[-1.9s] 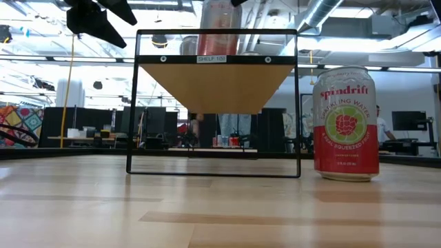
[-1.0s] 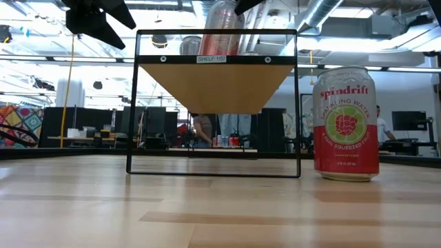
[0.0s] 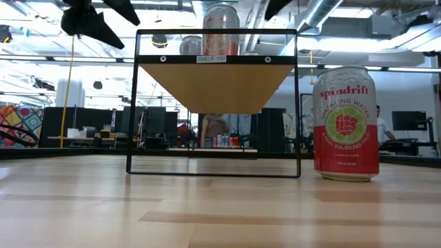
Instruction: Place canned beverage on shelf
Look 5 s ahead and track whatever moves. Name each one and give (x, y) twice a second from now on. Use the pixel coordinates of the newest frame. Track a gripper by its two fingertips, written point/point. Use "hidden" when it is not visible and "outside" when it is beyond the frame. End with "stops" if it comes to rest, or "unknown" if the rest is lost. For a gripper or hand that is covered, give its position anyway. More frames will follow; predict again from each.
white and orange Spindrift can: (220, 39) (220, 39) (220, 39) (220, 39) (219, 39) (214, 38) (209, 38) (213, 37) (214, 37) (212, 37) (219, 30)
robot's left gripper: (125, 46)/(139, 23) (122, 49)/(135, 27) (119, 52)/(134, 29) (119, 52)/(132, 32) (112, 57)/(123, 43) stops
robot's right gripper: (254, 2)/(265, 23) outside/(255, 13) outside outside/(220, 0) (201, 13)/(235, 25) (194, 17)/(229, 30) (202, 22)/(222, 30) (197, 19)/(231, 33) (196, 23)/(231, 36) (202, 27)/(223, 33) (209, 18)/(224, 24)

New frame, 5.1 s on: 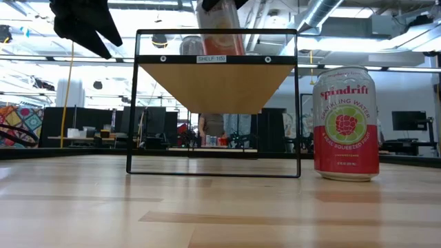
white and orange Spindrift can: (221, 28) (228, 25) (232, 32) (236, 39) (238, 46) (240, 52) (240, 53) (240, 53) (239, 53) (235, 54) (240, 45)
robot's right gripper: (211, 15)/(224, 21) (214, 7)/(222, 18) (225, 18)/(228, 29) (236, 27)/(233, 37) (239, 34)/(236, 46) (236, 21)/(240, 35) outside/(274, 7) (226, 20)/(255, 33) (223, 39)/(250, 48) (220, 51)/(246, 59) (220, 47)/(240, 54)

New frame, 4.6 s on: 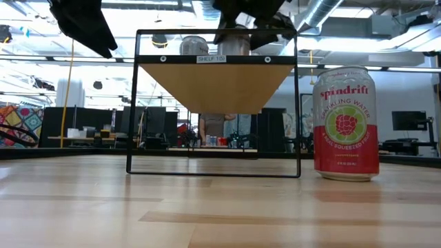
white and orange Spindrift can: (234, 54) (242, 43) (250, 32) (252, 37) (245, 50) (244, 57) (245, 61) stops
robot's left gripper: (112, 57)/(116, 47) (112, 57)/(114, 48) (127, 47)/(136, 31) (134, 42)/(147, 23) (134, 42)/(148, 23) (134, 42)/(148, 23) (133, 42)/(149, 23) (133, 43)/(148, 24) (132, 43)/(148, 24) (134, 45)/(151, 28) (134, 46)/(150, 28)
robot's right gripper: (217, 53)/(242, 62) (220, 41)/(238, 49) (238, 23)/(243, 36) (245, 23)/(245, 37) (236, 40)/(236, 51) (236, 46)/(237, 58) (236, 45)/(238, 59) (233, 18)/(235, 34) outside (290, 34)/(290, 34) (266, 53)/(266, 53)

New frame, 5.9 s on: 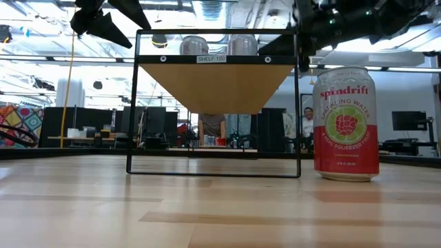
white and orange Spindrift can: (243, 61) (241, 61) (239, 61) (233, 61) (225, 62) stops
robot's left gripper: (134, 46)/(150, 28) (134, 46)/(150, 29) (134, 47)/(151, 30) (134, 47)/(151, 30) (134, 47)/(151, 30) (135, 47)/(150, 31) (138, 56)/(149, 41) (138, 57)/(148, 43) (135, 60)/(145, 47) (131, 63)/(138, 51) (132, 62)/(137, 52)
robot's right gripper: (258, 61)/(258, 61) (256, 59)/(256, 59) (257, 62)/(257, 62) (249, 66)/(249, 66) (241, 68)/(241, 68) (270, 39)/(270, 40) outside/(319, 31) (342, 28)/(331, 57) (329, 33)/(319, 66) (331, 61)/(322, 89) (349, 99)/(339, 118)

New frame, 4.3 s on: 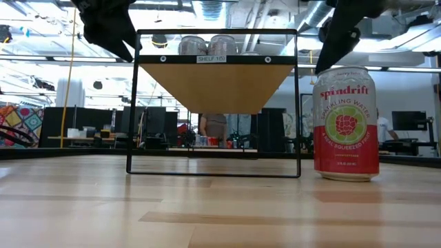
white and red raspberry lime Spindrift can: (346, 124) (346, 124) (347, 116) (348, 99) (314, 53) (275, 27) (261, 22) (258, 26) (258, 32) (258, 37) (258, 39)
robot's right gripper: (327, 48)/(318, 79) (338, 75)/(327, 100) (349, 115)/(343, 126) (359, 86)/(350, 99) (307, 44)/(304, 54) (277, 12)/(266, 25) (271, 17)/(250, 28) (271, 21)/(247, 34) (266, 38)/(244, 47) (273, 37)/(249, 50) (280, 23)/(259, 39)

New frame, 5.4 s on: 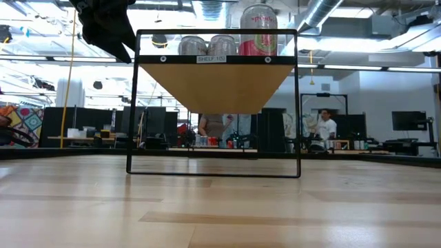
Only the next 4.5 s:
white and red raspberry lime Spindrift can: (258, 39) (258, 39) (257, 39) (249, 39) (237, 39) (234, 39) (229, 40) (221, 43) (216, 45) (211, 47)
robot's right gripper: outside (294, 8)/(299, 19) (288, 30)/(288, 31) (263, 35)/(263, 35) (252, 35)/(252, 35) (262, 22)/(262, 22) (248, 36)/(248, 36) (240, 40)/(240, 40) (233, 35)/(233, 35) (217, 38)/(217, 38)

